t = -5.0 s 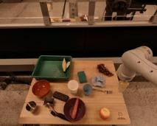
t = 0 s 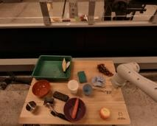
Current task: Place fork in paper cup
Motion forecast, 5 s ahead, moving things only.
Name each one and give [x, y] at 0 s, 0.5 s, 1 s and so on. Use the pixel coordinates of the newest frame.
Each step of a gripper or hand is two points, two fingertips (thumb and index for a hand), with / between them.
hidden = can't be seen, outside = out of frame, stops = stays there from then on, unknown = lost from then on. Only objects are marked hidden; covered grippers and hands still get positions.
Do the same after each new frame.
human hand: outside outside outside outside outside [79, 20]/[76, 21] [77, 20]/[73, 21] [75, 20]/[71, 21] [72, 21]/[68, 21] [70, 21]/[66, 21] [67, 21]/[63, 21]
robot's right gripper: [113, 95]/[108, 80] [112, 93]/[108, 82] [111, 91]/[108, 83] [111, 88]/[109, 83] [111, 96]/[106, 82] [110, 98]/[104, 82] [107, 96]/[103, 85] [106, 97]/[102, 86] [104, 96]/[100, 86] [102, 92]/[101, 90] [102, 92]/[101, 89]

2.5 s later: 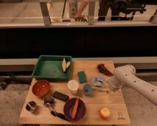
metal fork: [102, 91] [102, 91] [102, 91] [101, 91] [101, 92] [101, 92] [99, 89] [98, 87] [97, 85] [95, 82] [92, 80]
blue plastic cup: [87, 89] [87, 89] [87, 89] [87, 89] [87, 89] [87, 89] [87, 89] [86, 89] [85, 89] [84, 90] [83, 90]
human hand: [79, 20]/[76, 21] [77, 20]/[73, 21] [75, 20]/[71, 21] [72, 21]/[68, 21] [70, 21]/[66, 21] [67, 21]/[63, 21] outside outside outside outside outside
robot's right gripper: [110, 98]/[104, 82] [107, 96]/[103, 85] [106, 97]/[102, 86] [104, 96]/[100, 86] [102, 92]/[101, 90] [102, 92]/[101, 89] [101, 87]/[101, 86] [101, 85]/[100, 84] [99, 83]/[98, 82] [95, 81]/[95, 80] [92, 79]/[91, 78]

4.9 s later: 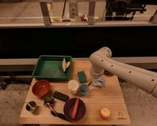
metal fork: [93, 81] [90, 79] [90, 77] [88, 75] [86, 74] [81, 76] [77, 80] [74, 81] [74, 81] [74, 81] [76, 82]
robot's right gripper: [92, 79]/[92, 78] [90, 78]/[89, 77] [91, 75]/[90, 74] [88, 74]/[87, 73] [85, 74]/[85, 73] [82, 75]/[81, 75] [76, 79]/[75, 79] [74, 80]/[73, 79] [74, 79]/[73, 79] [78, 83]/[70, 77] [81, 85]/[67, 75]

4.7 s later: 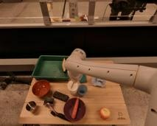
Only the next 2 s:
metal fork: [75, 82] [77, 82] [79, 82] stops

